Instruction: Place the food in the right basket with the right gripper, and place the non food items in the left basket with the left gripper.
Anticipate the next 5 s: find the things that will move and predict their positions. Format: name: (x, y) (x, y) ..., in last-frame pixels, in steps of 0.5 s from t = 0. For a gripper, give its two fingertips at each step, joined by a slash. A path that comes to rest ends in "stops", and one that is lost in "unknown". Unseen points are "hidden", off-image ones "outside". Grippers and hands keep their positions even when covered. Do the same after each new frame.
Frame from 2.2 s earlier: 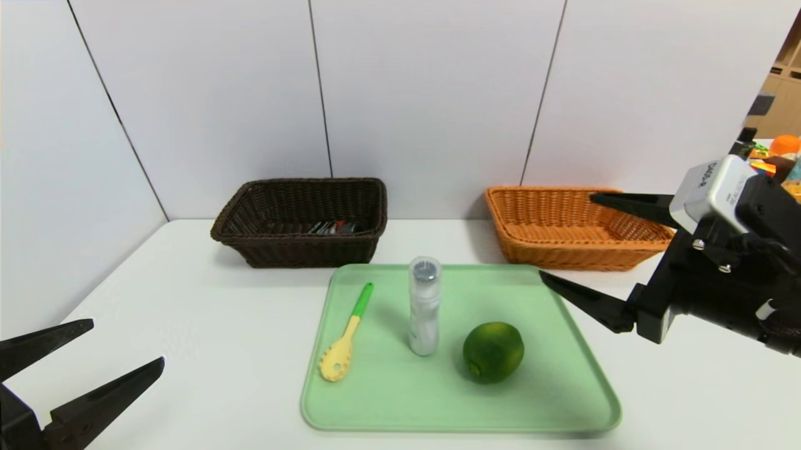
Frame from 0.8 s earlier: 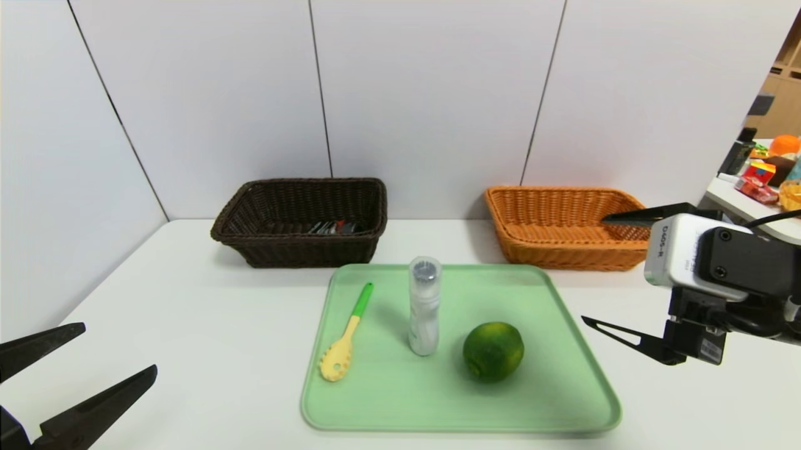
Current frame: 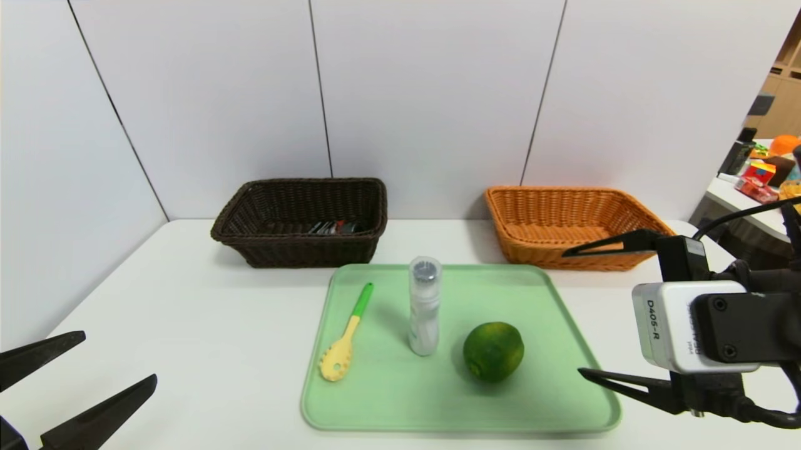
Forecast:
green citrus fruit: (493, 351) (493, 351) (493, 351) (493, 351) (493, 351) (494, 353) (496, 356) (498, 360) (501, 342) (499, 259) (490, 163)
robot's left gripper: (88, 346)/(156, 382) (90, 349)/(158, 385) (93, 349)/(160, 385) (98, 354)/(164, 389) (100, 364)/(166, 398) (101, 367)/(167, 402) (105, 374)/(170, 409) (107, 377)/(172, 413) (107, 378)/(172, 414) (104, 376)/(169, 413) (102, 370)/(168, 406)
robot's right gripper: (583, 366)/(570, 260) (639, 420)/(589, 301) (613, 415)/(558, 308) (561, 388)/(515, 301) (543, 388)/(499, 310) (528, 391)/(488, 322) (522, 398)/(482, 332) (511, 385)/(488, 346) (513, 371)/(491, 331) (510, 290)/(495, 248) (483, 188)/(492, 148)

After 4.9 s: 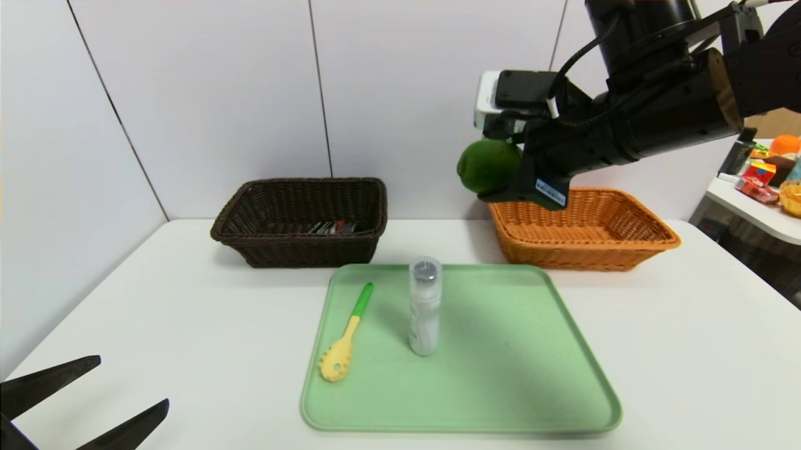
green citrus fruit: (489, 166) (509, 148) (563, 153) (599, 170) (593, 182) (582, 183) (570, 189) (563, 200) (557, 211) stops
robot's right gripper: (485, 197)/(491, 156) (492, 173)/(516, 142) (549, 171)/(580, 152) (586, 184)/(617, 170) (578, 196)/(607, 183) (568, 199)/(596, 187) (555, 199)/(582, 188) (549, 208)/(575, 198) (544, 222)/(569, 212) stops

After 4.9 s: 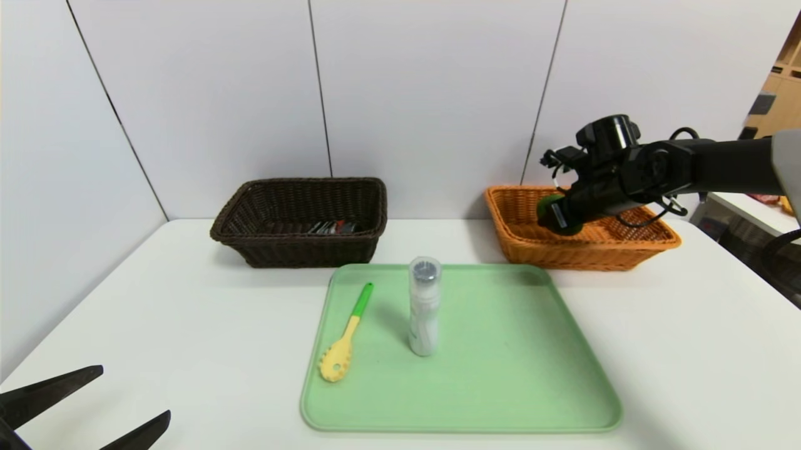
robot's left gripper: (104, 380)/(169, 417) (105, 380)/(170, 417) (105, 378)/(170, 415) (103, 378)/(168, 416) (109, 382)/(171, 423) (111, 386)/(173, 428) (112, 388)/(173, 431) (126, 384)/(180, 435) (148, 338)/(203, 381) (229, 304)/(288, 345) (278, 301)/(338, 341)
robot's right gripper: (543, 224)/(570, 213) (538, 227)/(574, 212) (551, 215)/(593, 195) (590, 198)/(643, 170) (665, 284)/(728, 236) (701, 365)/(771, 312) (689, 389)/(748, 326) (680, 409)/(734, 342) (678, 418)/(730, 351) (677, 425)/(730, 358) (675, 430)/(727, 363)

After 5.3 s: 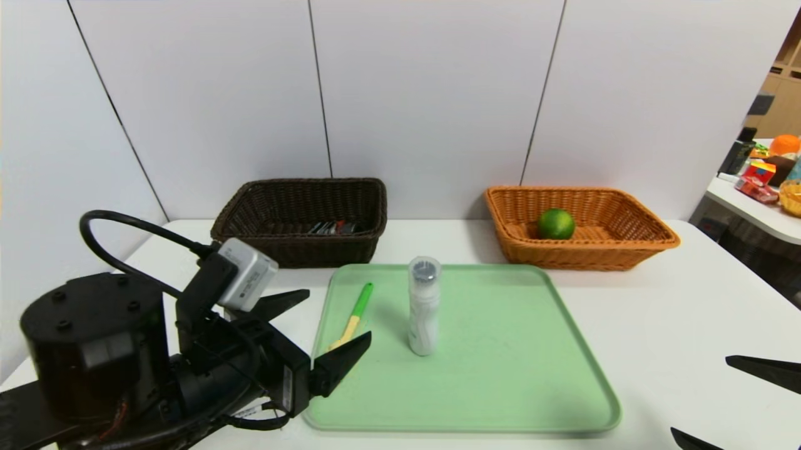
white bottle with clear cap: (424, 306) (424, 306) (424, 306) (424, 306) (424, 306) (424, 306) (422, 305) (418, 297) (414, 284) (409, 270) (371, 238)
robot's left gripper: (305, 302)/(364, 340) (343, 318)/(401, 361) (365, 307)/(422, 346) (376, 307)/(432, 343) (389, 298)/(444, 333) (399, 290)/(453, 322) (402, 286)/(454, 316) (414, 291)/(439, 305) (417, 282)/(434, 291) (413, 270)/(431, 280) (387, 251)/(405, 261)
robot's right gripper: (674, 431)/(725, 364) (673, 436)/(723, 369) (673, 439)/(723, 372) (672, 440)/(722, 372) (671, 445)/(719, 377) (669, 449)/(717, 380) outside/(715, 384) outside/(713, 387) outside/(713, 392) stops

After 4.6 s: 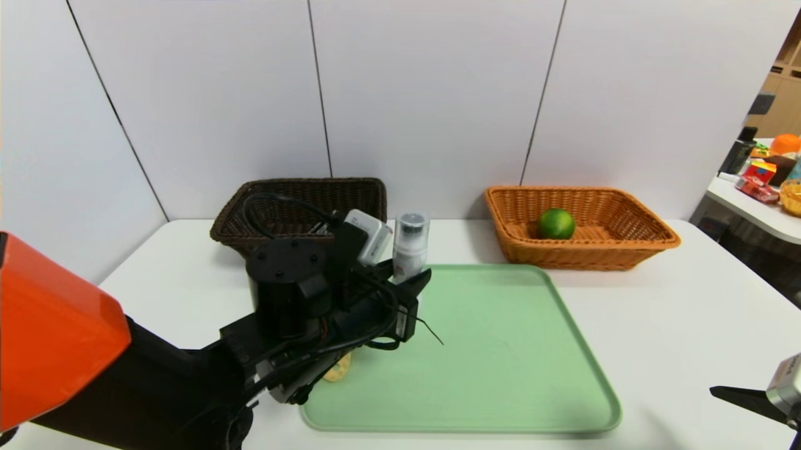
white bottle with clear cap: (408, 267) (362, 231) (312, 187) (291, 153) (290, 157) (295, 175) (298, 184) (300, 190) (298, 199) (291, 207) (292, 199)
robot's left gripper: (410, 267)/(428, 277) (377, 245)/(395, 255) (314, 192)/(332, 197) (292, 154)/(309, 158) (289, 158)/(305, 162) (294, 172)/(309, 175) (298, 195)/(311, 199) (296, 193)/(309, 199) (309, 199)/(320, 208) (299, 212)/(305, 226) (300, 203)/(305, 216)
robot's right gripper: outside/(711, 394) outside/(709, 394) outside/(709, 394) outside/(709, 398) outside/(710, 400) outside/(710, 401) outside/(708, 399) outside/(708, 400) outside/(708, 402) outside/(710, 406) outside/(712, 412)

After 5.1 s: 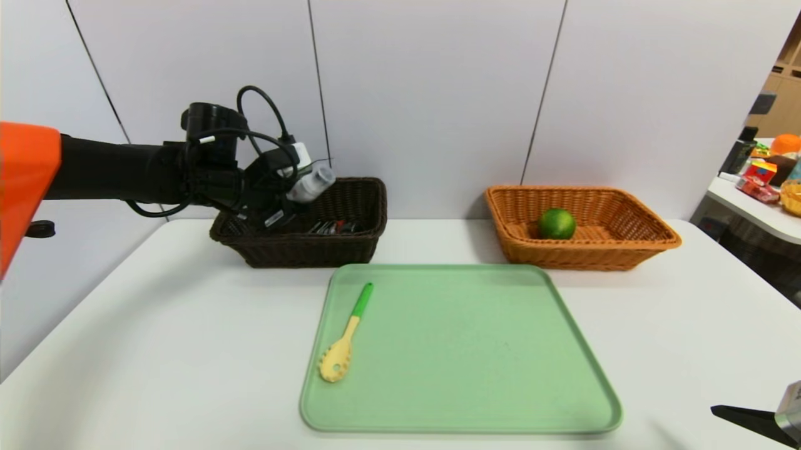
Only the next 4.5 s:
white bottle with clear cap: (295, 193) (294, 204) (290, 207) (289, 208) (307, 220) stops
robot's left gripper: (302, 197)/(308, 211) (303, 203)/(307, 216) (298, 209)/(302, 223) (295, 210)/(299, 224) (294, 200)/(302, 231) (283, 171)/(295, 211) (255, 148)/(280, 193) (262, 194)/(306, 235) (279, 253)/(331, 298) (296, 268)/(350, 304)

